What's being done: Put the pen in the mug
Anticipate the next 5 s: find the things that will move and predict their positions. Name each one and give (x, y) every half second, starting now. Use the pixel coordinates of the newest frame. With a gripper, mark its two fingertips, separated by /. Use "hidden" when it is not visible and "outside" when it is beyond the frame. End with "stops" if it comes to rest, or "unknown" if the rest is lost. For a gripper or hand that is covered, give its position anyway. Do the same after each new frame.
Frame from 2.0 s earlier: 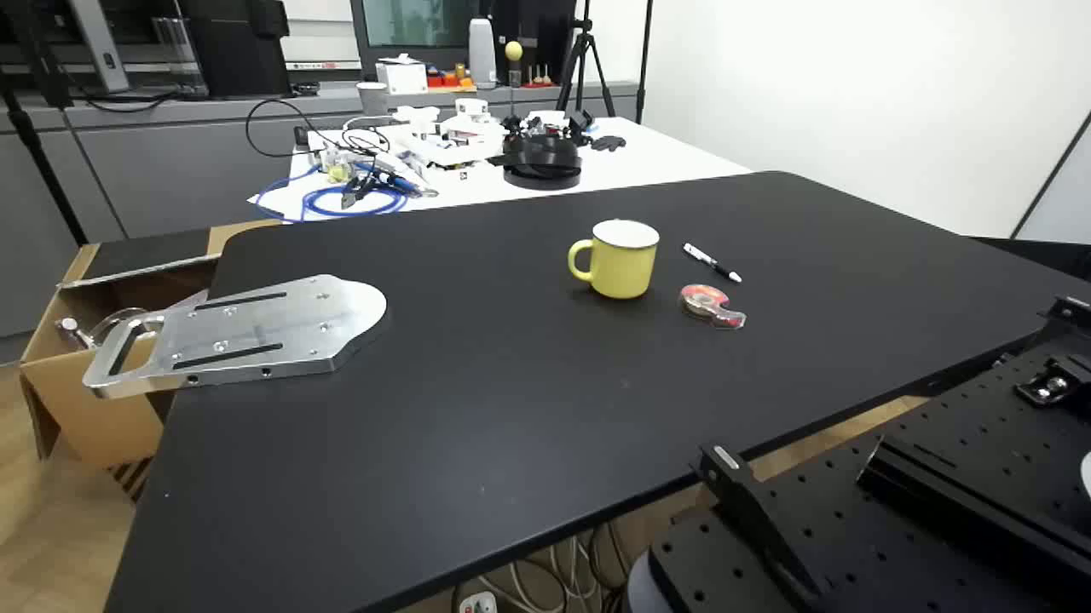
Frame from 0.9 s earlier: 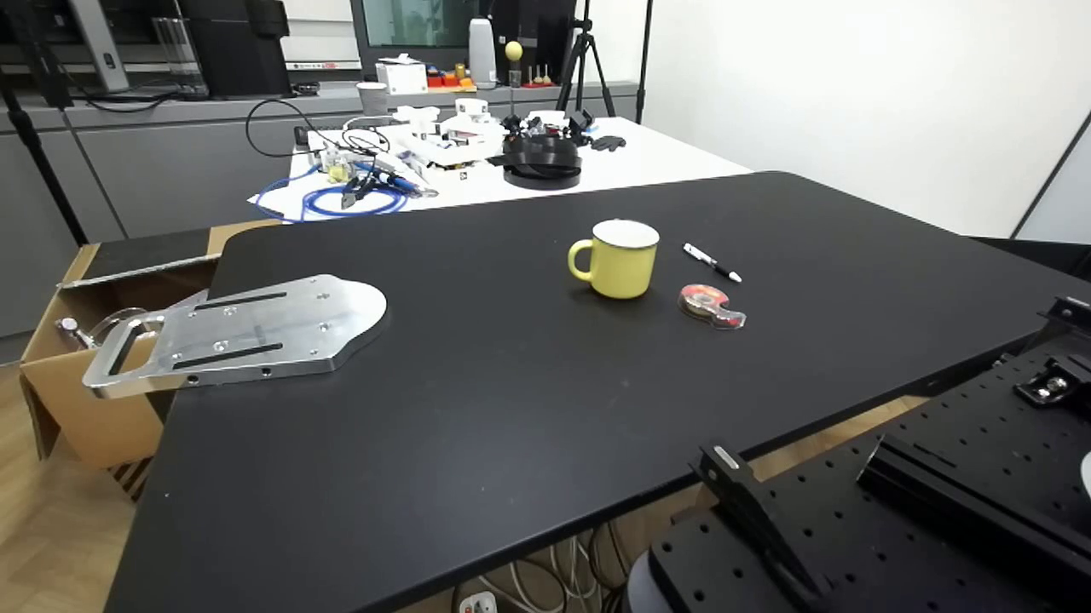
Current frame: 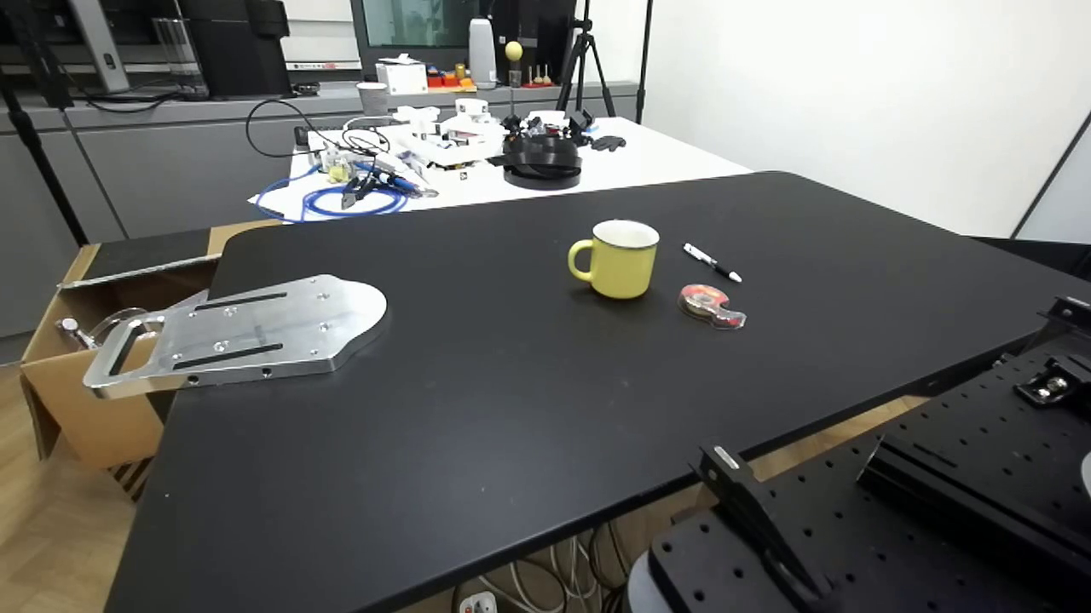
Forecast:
gripper: outside outside (781, 13)/(727, 18) (730, 102)/(680, 109) (717, 174)/(671, 186) (722, 211)/(676, 224) (723, 210)/(677, 223) (720, 214)/(674, 227) (719, 228)/(673, 240) (722, 235)/(676, 245) (722, 241)/(676, 249)

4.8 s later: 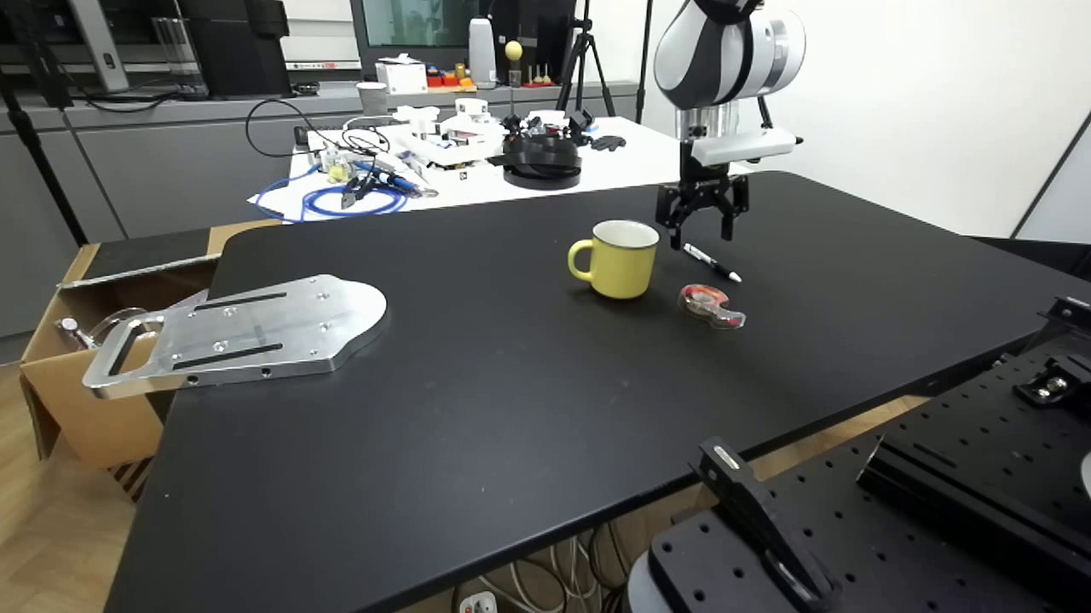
gripper: (723, 239)/(677, 248) (720, 242)/(675, 251) (714, 249)/(672, 257) (700, 253)/(680, 257) (699, 253)/(689, 255) (708, 241)/(698, 243) (711, 212)/(703, 213) (731, 215)/(701, 219) (742, 219)/(692, 225) (732, 237)/(688, 243) (717, 249)/(699, 252)

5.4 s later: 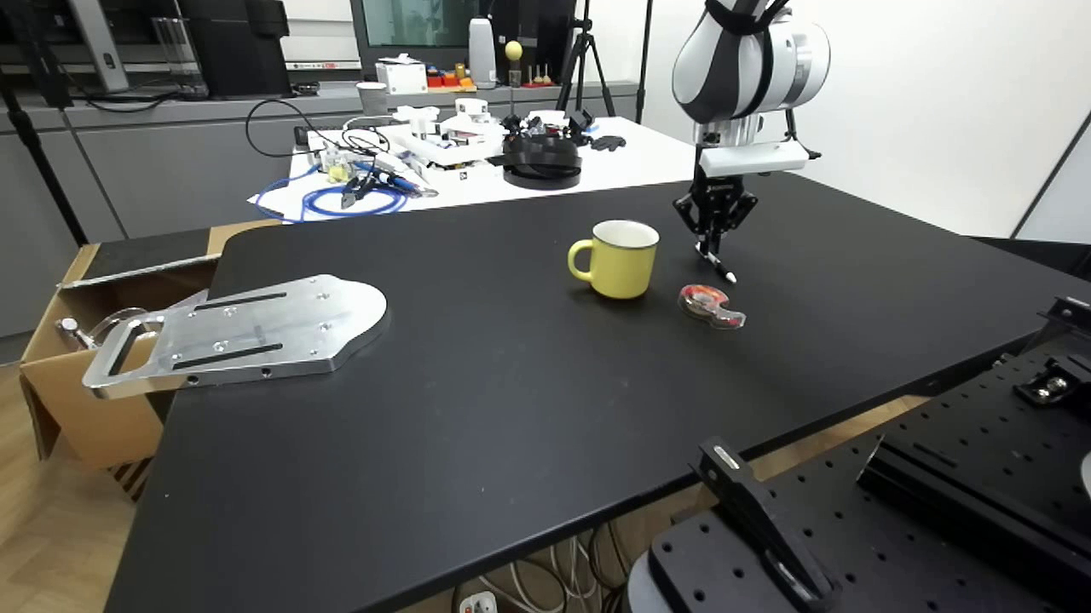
black and white pen: (716, 262) (717, 262) (719, 261) (714, 242) (703, 217) (689, 202) (687, 180) (690, 160) (674, 162) (650, 173) (627, 183)
gripper: (712, 251)/(704, 252) (717, 255)/(701, 256) (716, 256)/(708, 257) (713, 241)/(704, 241) (704, 212)/(695, 212) (688, 206)/(679, 207) (687, 191)/(677, 193) (702, 159)/(691, 162) (662, 179)/(651, 179) (624, 191)/(613, 190) (622, 200)/(612, 198)

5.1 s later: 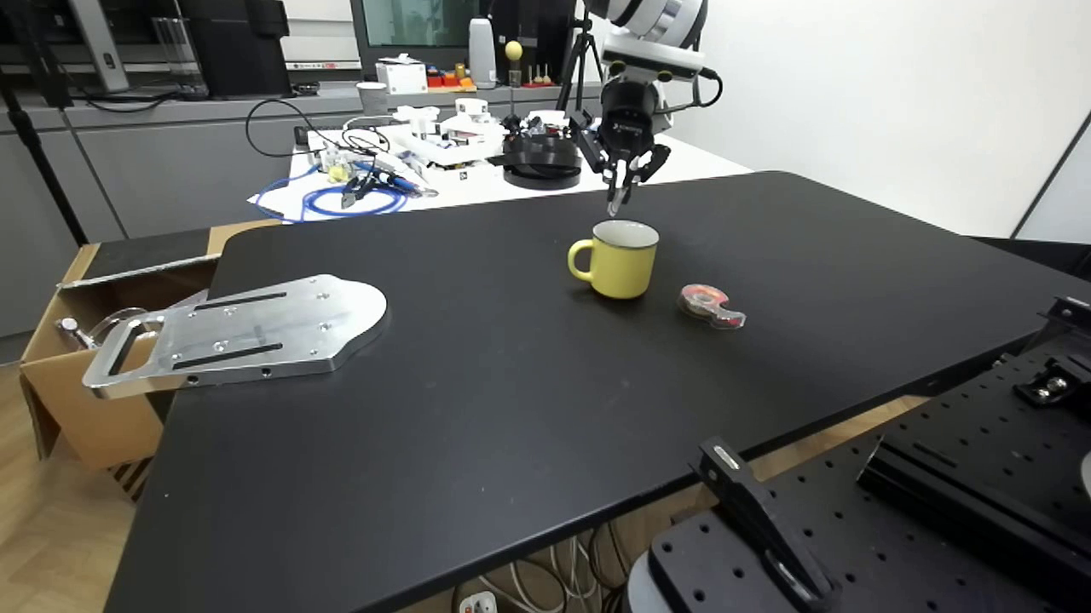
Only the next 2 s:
black and white pen: (620, 186) (625, 197) (625, 209) (623, 217) (624, 218)
gripper: (624, 202)/(613, 200) (630, 210)/(620, 207) (630, 221)/(619, 219) (630, 223)/(607, 218) (624, 179)/(571, 169)

